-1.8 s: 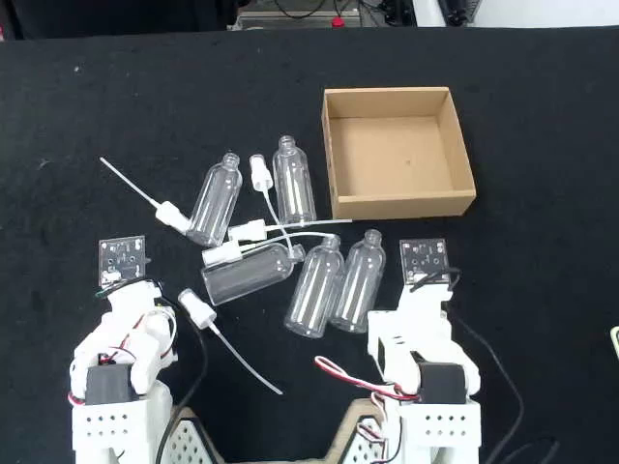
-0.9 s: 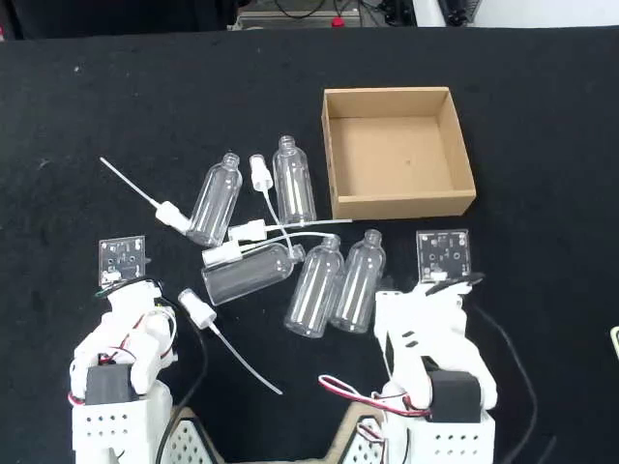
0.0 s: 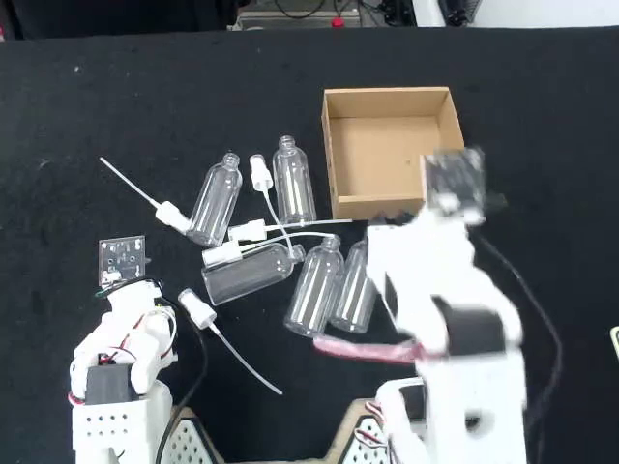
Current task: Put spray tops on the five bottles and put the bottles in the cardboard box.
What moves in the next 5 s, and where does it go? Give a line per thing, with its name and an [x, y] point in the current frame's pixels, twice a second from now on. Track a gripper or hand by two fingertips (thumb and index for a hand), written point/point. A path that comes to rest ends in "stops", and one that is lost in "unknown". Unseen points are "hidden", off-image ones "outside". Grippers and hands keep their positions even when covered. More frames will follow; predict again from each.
clear plastic bottle: [360, 282] [360, 282] [360, 282] [363, 286] [366, 289] [368, 293] [385, 288] [383, 291] [383, 288] [389, 275] [394, 263]
right gripper: [379, 214]/[403, 212] [368, 266]/[395, 268] [348, 275]/[386, 276] [349, 278]/[386, 279] [349, 282]/[387, 282] [349, 285]/[387, 284] [368, 294]/[399, 275] [365, 296]/[397, 276] [365, 291]/[398, 272] [370, 276]/[405, 260] [374, 260]/[412, 247]

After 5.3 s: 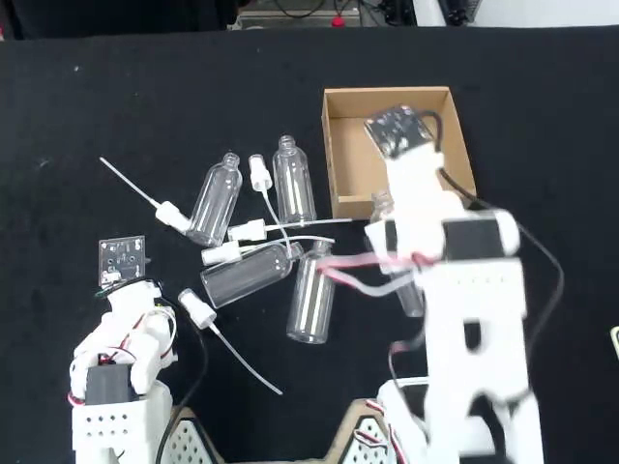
clear plastic bottle: [398, 255] [363, 268] [357, 271] [357, 273] [356, 275] stops
white spray top with tube: [217, 330] [217, 330] [217, 330] [219, 330] [221, 330] [224, 330] [225, 331] [226, 332] [223, 326] [209, 306] [202, 310]
left gripper: [141, 288]/[155, 290] [127, 286]/[140, 287] [94, 261]/[110, 261] [112, 267]/[131, 262] [143, 281]/[166, 272] [174, 295]/[201, 282] [172, 298]/[206, 289] [170, 302]/[208, 300] [188, 319]/[221, 321] [174, 310]/[198, 297] [166, 316]/[185, 300]
right gripper: [376, 250]/[416, 240] [342, 263]/[380, 250] [336, 266]/[375, 252] [336, 268]/[374, 254] [334, 270]/[373, 256] stops

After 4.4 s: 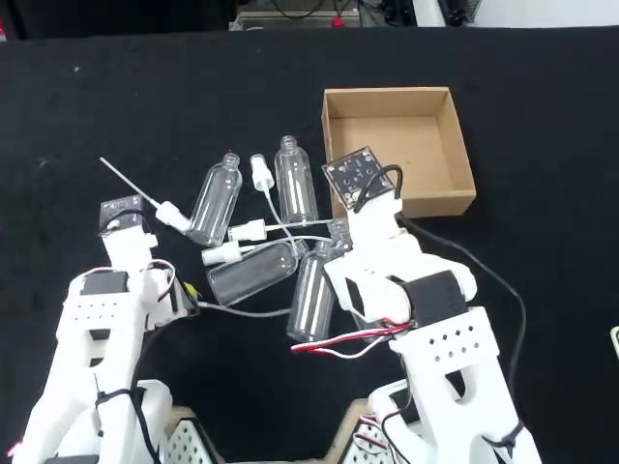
clear plastic bottle: [354, 278] [354, 279] [353, 280] [353, 281] [353, 281] [353, 275] [319, 258] stops
white spray top with tube: [211, 305] [203, 309] [196, 313] [189, 316] [152, 317] [138, 251] [190, 130] [242, 114] [269, 121] [295, 128] [302, 135]
left gripper: [176, 309]/[200, 296] [168, 314]/[188, 300] [160, 320]/[175, 304] [152, 325]/[162, 307] [147, 273]/[164, 271] [145, 196]/[164, 194] [179, 92]/[213, 88] [225, 72]/[270, 73] [253, 80]/[298, 87] [280, 89]/[326, 100] [289, 95]/[332, 107]
right gripper: [333, 273]/[371, 259] [332, 274]/[371, 260] [332, 275]/[371, 261] [332, 276]/[370, 262] [332, 276]/[370, 262] [329, 265]/[368, 251] [286, 238]/[328, 216] stops

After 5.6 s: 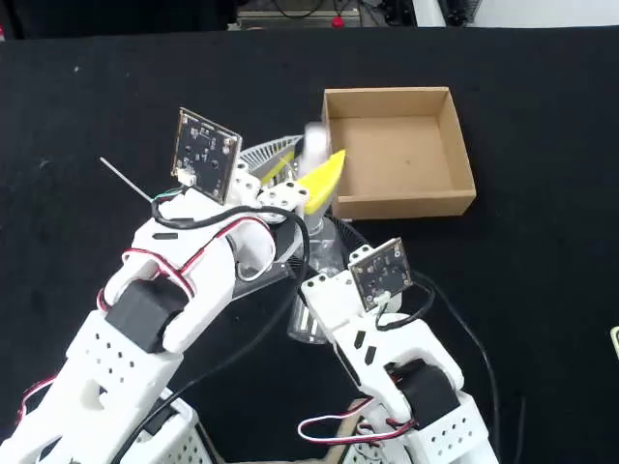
clear plastic bottle: [321, 258] [321, 258] [321, 258] [321, 258] [321, 258] [321, 258] [323, 260] [353, 237] [376, 165] [374, 114] [372, 108]
white spray top with tube: [314, 176] [309, 218] [306, 218] [306, 218] [307, 218] [308, 218] [313, 221] [358, 200] [396, 130] [390, 78] [384, 74]
left gripper: [304, 135]/[345, 150] [277, 142]/[322, 157] [239, 129]/[284, 133] [240, 136]/[284, 144] [240, 144]/[283, 154] [241, 152]/[282, 164] [230, 152]/[270, 163] [212, 174]/[248, 179] [205, 212]/[234, 214] [209, 220]/[236, 223] [215, 222]/[242, 226]
right gripper: [283, 238]/[326, 215] [283, 238]/[326, 215] [283, 238]/[326, 215] [283, 238]/[326, 215] [283, 238]/[326, 215] [283, 238]/[326, 215] [286, 240]/[333, 218] [322, 213]/[375, 203] [351, 134]/[409, 138] [350, 84]/[404, 88] [350, 79]/[399, 83]

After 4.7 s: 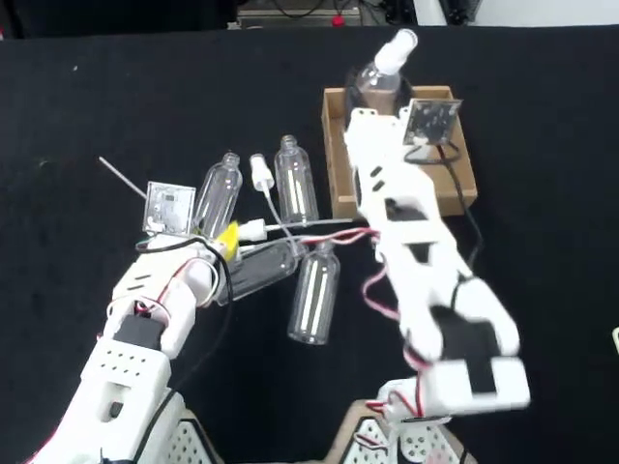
clear plastic bottle: [374, 101] [371, 113] [367, 118] [363, 114] [362, 113] [362, 114] [363, 117] [365, 123] [365, 123] [362, 119] [361, 117]
white spray top with tube: [389, 64] [382, 81] [376, 90] [374, 85] [374, 84] [375, 85] [374, 89] [371, 95] [371, 95] [367, 87] [367, 83]
left gripper: [209, 218]/[237, 221] [219, 225]/[246, 229] [224, 228]/[251, 234] stops
right gripper: [351, 72]/[403, 76] [350, 84]/[397, 87] [348, 90]/[391, 93] [345, 87]/[387, 90] [344, 88]/[387, 90] [343, 89]/[388, 90] [342, 95]/[394, 96] [342, 102]/[403, 107] [351, 108]/[403, 114] [364, 114]/[399, 122] [370, 126]/[398, 136]
human hand: outside outside [376, 453]/[381, 433] [367, 447]/[372, 427] [360, 450]/[364, 431] [353, 456]/[355, 438] [352, 460]/[354, 447] [355, 462]/[358, 457] outside outside outside

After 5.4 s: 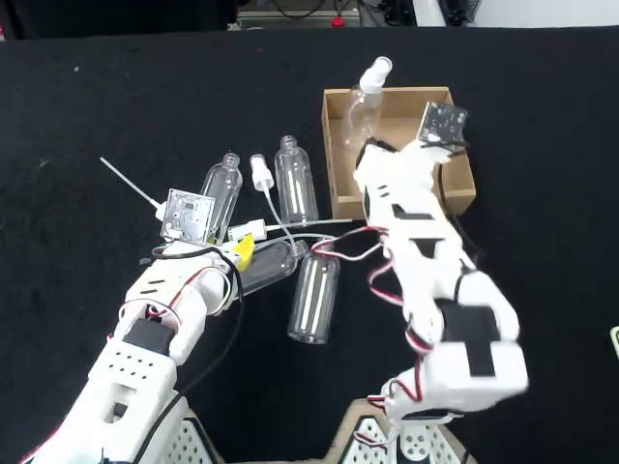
clear plastic bottle: [313, 292] [313, 292] [322, 299] [330, 306] [378, 291] [476, 300] [511, 306] [501, 307] [508, 302] [527, 288] [414, 242]
left gripper: [224, 228]/[251, 234] [214, 227]/[242, 232] [210, 226]/[238, 230] [207, 224]/[235, 228] [207, 224]/[235, 228] [207, 224]/[235, 228] [207, 224]/[235, 228] [207, 224]/[235, 228] [206, 224]/[234, 228] [205, 224]/[233, 228] [77, 180]/[108, 171]
right gripper: [369, 139]/[398, 150] [365, 160]/[399, 161] [337, 233]/[374, 231] [309, 305]/[348, 300] [358, 294]/[395, 282] [459, 308]/[491, 287] [493, 314]/[527, 291] [481, 313]/[516, 290] [487, 307]/[523, 285] [507, 290]/[544, 274] [391, 237]/[431, 223]

